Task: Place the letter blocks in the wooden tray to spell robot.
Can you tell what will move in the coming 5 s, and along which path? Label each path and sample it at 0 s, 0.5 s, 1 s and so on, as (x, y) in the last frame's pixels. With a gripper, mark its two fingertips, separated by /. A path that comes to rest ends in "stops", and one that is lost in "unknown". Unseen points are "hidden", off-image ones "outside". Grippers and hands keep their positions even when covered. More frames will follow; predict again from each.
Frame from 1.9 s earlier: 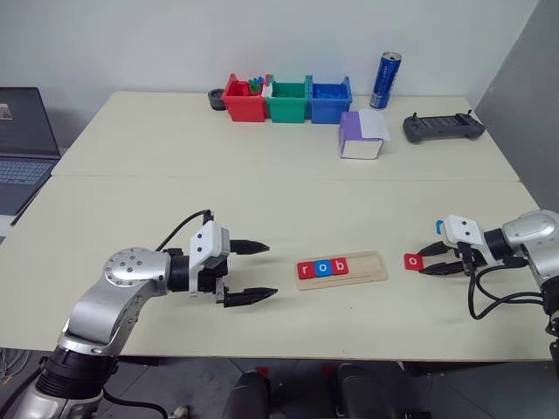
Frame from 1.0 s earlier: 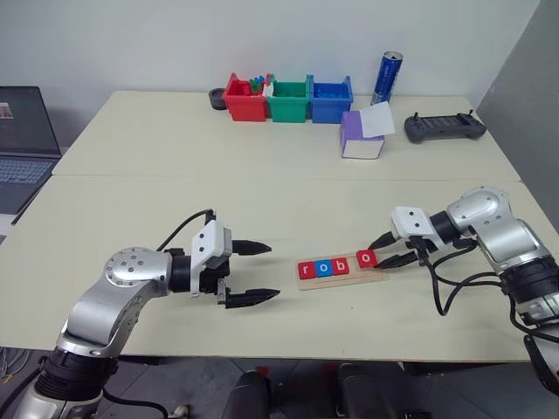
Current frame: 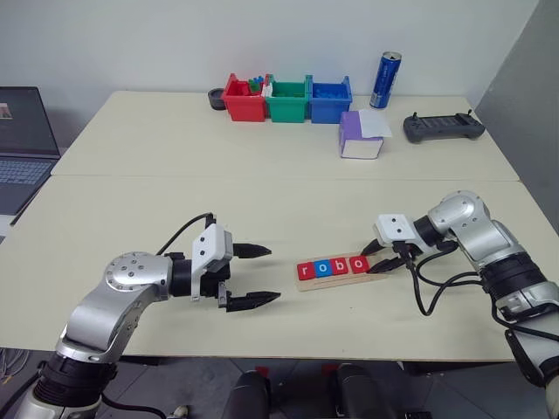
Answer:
right gripper: (361, 254)/(366, 272) (358, 252)/(363, 270) (357, 252)/(363, 270) (356, 252)/(362, 270) (353, 244)/(367, 281) (366, 224)/(375, 260) (396, 221)/(388, 251) (469, 221)/(442, 236) (473, 225)/(444, 235) (474, 227)/(444, 235) (464, 225)/(434, 229)

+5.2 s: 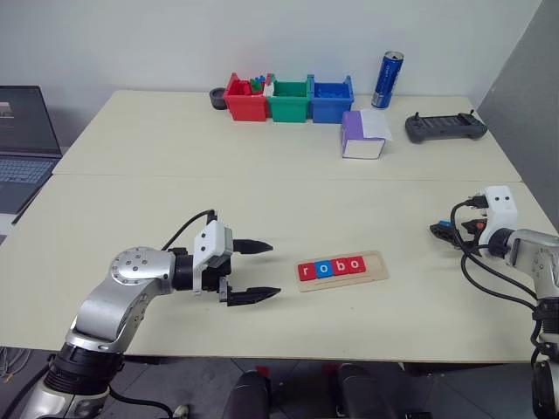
blue letter t block: (446, 228) (444, 226) (430, 244) (420, 257) (420, 257) (420, 258) (420, 258) (420, 258) (418, 256) (405, 255) (383, 256)
right gripper: (460, 224)/(430, 227) (448, 226)/(435, 230) (432, 244)/(424, 250) (423, 257)/(415, 264) (437, 250)/(421, 261) (453, 241)/(431, 262) (436, 243)/(429, 270) (419, 244)/(427, 278) (417, 245)/(423, 270) (404, 246)/(410, 264) (382, 246)/(390, 265)

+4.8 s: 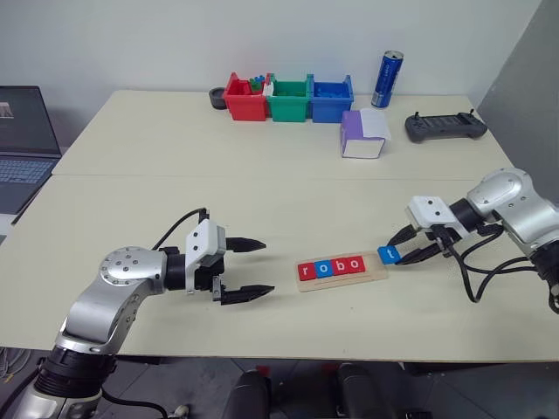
blue letter t block: (389, 255) (376, 258) (374, 261) (369, 261) stops
right gripper: (387, 245)/(395, 264) (374, 248)/(382, 266) (371, 252)/(381, 269) (366, 252)/(375, 269) (364, 246)/(375, 269) (361, 240)/(376, 270) (364, 228)/(379, 262) (391, 230)/(401, 269) (402, 231)/(409, 271) (405, 234)/(411, 272) (408, 235)/(414, 274)

